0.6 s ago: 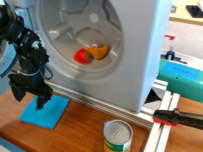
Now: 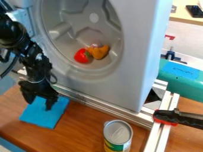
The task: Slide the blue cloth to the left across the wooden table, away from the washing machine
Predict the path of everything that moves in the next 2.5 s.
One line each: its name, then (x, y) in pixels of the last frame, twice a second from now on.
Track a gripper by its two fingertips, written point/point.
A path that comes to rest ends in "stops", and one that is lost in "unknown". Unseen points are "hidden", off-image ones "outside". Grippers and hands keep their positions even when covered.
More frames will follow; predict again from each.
blue cloth: (45, 110) (45, 110) (30, 120) (23, 122) stops
black robot gripper: (30, 104)/(47, 110) (36, 109)/(52, 114) (22, 118)/(38, 125) (6, 118)/(22, 125) (8, 108)/(24, 116) (32, 118)/(48, 127)

